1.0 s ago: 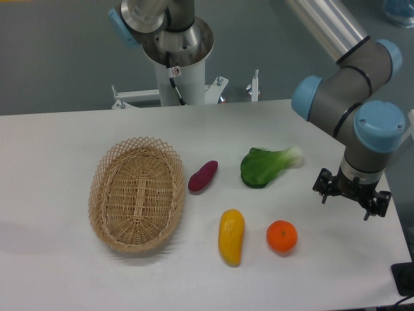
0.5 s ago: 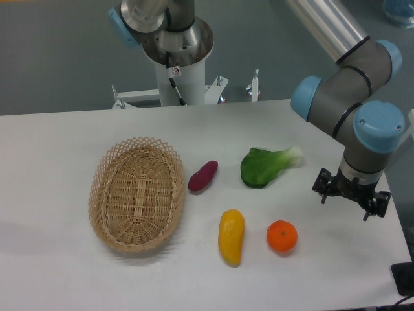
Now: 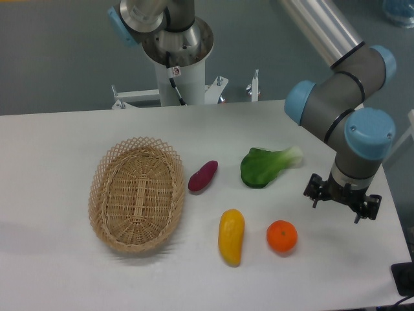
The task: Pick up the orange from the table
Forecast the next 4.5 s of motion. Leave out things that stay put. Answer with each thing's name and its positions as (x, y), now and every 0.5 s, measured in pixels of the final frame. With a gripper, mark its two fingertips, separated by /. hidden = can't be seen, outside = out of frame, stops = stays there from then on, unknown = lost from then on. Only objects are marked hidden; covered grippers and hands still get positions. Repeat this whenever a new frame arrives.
orange: (282, 236) (282, 236) (282, 236) (282, 236) (282, 237) (283, 237) (289, 236) (298, 232) (309, 223) (319, 216)
gripper: (355, 219)/(317, 204) (337, 223)/(299, 210) (320, 232)/(284, 218) (308, 237)/(274, 222) (302, 241)/(269, 226) (298, 244)/(268, 231) (304, 242)/(276, 229) (311, 238)/(283, 226) (330, 227)/(300, 215) (336, 222)/(305, 210)

